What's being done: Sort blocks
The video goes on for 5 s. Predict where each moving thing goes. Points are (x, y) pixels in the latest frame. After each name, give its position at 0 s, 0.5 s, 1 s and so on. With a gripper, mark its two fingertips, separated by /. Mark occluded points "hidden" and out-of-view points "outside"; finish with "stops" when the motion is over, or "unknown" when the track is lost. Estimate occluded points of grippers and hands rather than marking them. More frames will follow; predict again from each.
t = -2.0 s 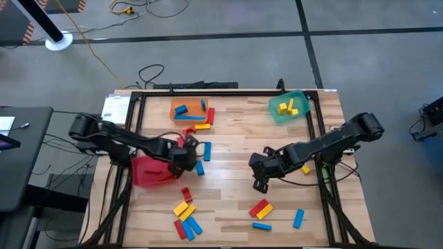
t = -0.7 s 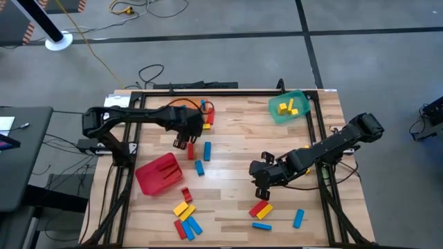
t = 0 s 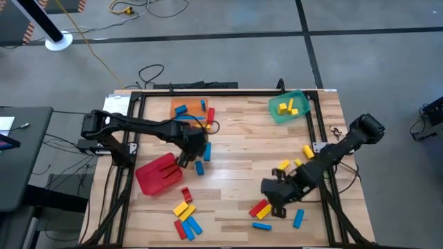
red block: (259, 207) (259, 207) hidden hidden (238, 197) (231, 196) (223, 198) (223, 201) (220, 196) (218, 194) (216, 193)
robot's left gripper: (198, 148)/(194, 156) (203, 161)/(198, 168) (203, 165)/(198, 172) (204, 167)/(199, 174) (212, 173)/(206, 180) (219, 177)/(213, 185) (217, 196)/(207, 203) (228, 180)/(221, 189) (226, 181)/(218, 189) (228, 179)/(221, 188) (226, 182)/(219, 190)
robot's right gripper: (267, 203)/(268, 195) (256, 214)/(256, 202) (254, 219)/(251, 207) (256, 212)/(254, 203) (243, 205)/(242, 199) (229, 202)/(227, 195) (223, 208)/(220, 200) (223, 209)/(219, 202) (222, 206)/(218, 199) (219, 201)/(215, 194) (216, 200)/(213, 193)

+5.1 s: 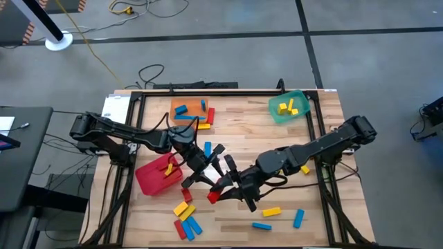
red block: (215, 192) (217, 194) (214, 192) hidden hidden hidden hidden hidden hidden hidden (163, 158)
robot's left gripper: (226, 182)/(219, 189) (222, 186)/(218, 189) (213, 185)/(210, 187) (199, 177)/(197, 179) (164, 167)/(162, 169) (147, 162)/(146, 165) (149, 159)/(148, 161) (162, 150)/(159, 153) (168, 138)/(163, 144) (177, 163)/(174, 172) (180, 191)/(176, 200)
robot's right gripper: (216, 200)/(213, 193) (216, 199)/(213, 191) (216, 197)/(213, 188) (218, 190)/(214, 177) (227, 192)/(224, 179) (233, 194)/(230, 182) (231, 195)/(228, 183) (232, 196)/(229, 183) (234, 200)/(231, 187) (237, 201)/(234, 188) (246, 225)/(243, 212)

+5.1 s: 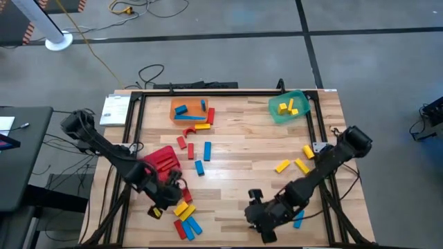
blue block: hidden hidden (262, 226) (260, 225) (250, 221) (239, 215) (225, 201) (216, 191) (215, 185) (215, 181) (209, 152)
robot's left gripper: (181, 196)/(176, 205) (180, 205)/(177, 214) (189, 211)/(185, 220) (199, 208)/(195, 217) (209, 197)/(206, 206) (218, 200)/(214, 209) (221, 195)/(218, 205) (221, 184)/(219, 193) (219, 182)/(218, 187) (218, 180)/(218, 183) (210, 154)/(210, 156)
robot's right gripper: (249, 229)/(246, 217) (254, 236)/(251, 223) (264, 237)/(262, 225) (268, 234)/(268, 223) (261, 227)/(261, 225) (242, 216)/(241, 213) (228, 203)/(228, 199) (220, 191)/(220, 188) (220, 186)/(220, 183) (221, 184)/(221, 180) (237, 180)/(238, 170)

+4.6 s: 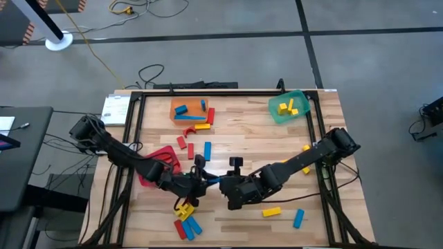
blue block: (215, 181) (207, 145) hidden hidden hidden hidden hidden (184, 112) stops
yellow block: (271, 212) (271, 212) hidden (271, 212) (271, 212) hidden hidden hidden hidden (246, 216) (232, 213)
robot's left gripper: (217, 178)/(217, 181) (207, 144)/(207, 146) (188, 112)/(189, 114) (182, 108)/(183, 110) (183, 109)/(184, 112) (184, 105)/(186, 112) (189, 112)/(191, 120) (196, 132)/(196, 141) (209, 158)/(207, 168) (221, 187)/(216, 195) (223, 195)/(219, 203)
robot's right gripper: (221, 184)/(222, 179) (241, 180)/(243, 171) (257, 192)/(259, 184) (269, 210)/(270, 201) (278, 220)/(279, 211) (275, 216)/(276, 207) (272, 217)/(272, 205) (272, 220)/(271, 212) (263, 220)/(263, 217) (245, 218)/(245, 215) (230, 215)/(230, 211)

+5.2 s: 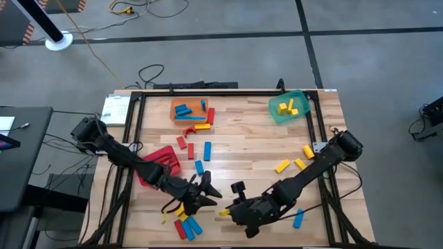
yellow block: (228, 211) (225, 208) (223, 205) (221, 202) (221, 203) (221, 203) (221, 201) (221, 200) (222, 199) (225, 194) (228, 185)
robot's left gripper: (222, 198)/(218, 204) (222, 197)/(219, 202) (222, 204)/(218, 210) (223, 201)/(219, 207) (222, 203)/(220, 206) (222, 205)/(219, 209) (222, 208)/(218, 213) (222, 206)/(220, 209) (222, 205)/(220, 208) (223, 203)/(221, 206) (229, 189)/(228, 193)
robot's right gripper: (228, 213)/(227, 210) (227, 208)/(226, 205) (224, 205)/(223, 202) (223, 204)/(222, 201) (224, 204)/(222, 200) (223, 204)/(222, 200) (222, 204)/(221, 200) (222, 204)/(221, 200) (223, 203)/(221, 197) (229, 199)/(226, 187) (234, 189)/(233, 178)

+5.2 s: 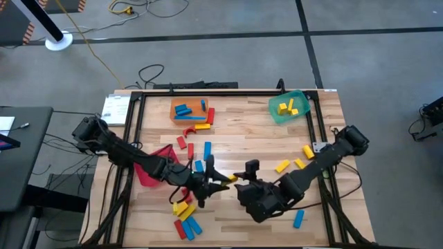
yellow block: (229, 181) (232, 175) (232, 174) (232, 174) (237, 154) hidden hidden hidden (290, 94) (287, 98) (285, 101)
robot's left gripper: (231, 182)/(230, 187) (234, 175)/(233, 180) (234, 174)/(233, 180) (233, 174)/(233, 181) (219, 168)/(218, 175) (202, 181)/(200, 187) (195, 194)/(193, 201) (192, 199)/(190, 206) stops
robot's right gripper: (234, 184)/(235, 173) (232, 177)/(234, 166) (231, 172)/(232, 165) (231, 172)/(232, 166) (238, 155)/(240, 150) (256, 124)/(258, 119) (266, 107)/(269, 103) (275, 105)/(279, 102) (289, 104)/(293, 103) (287, 110)/(291, 109) (287, 108)/(295, 105)

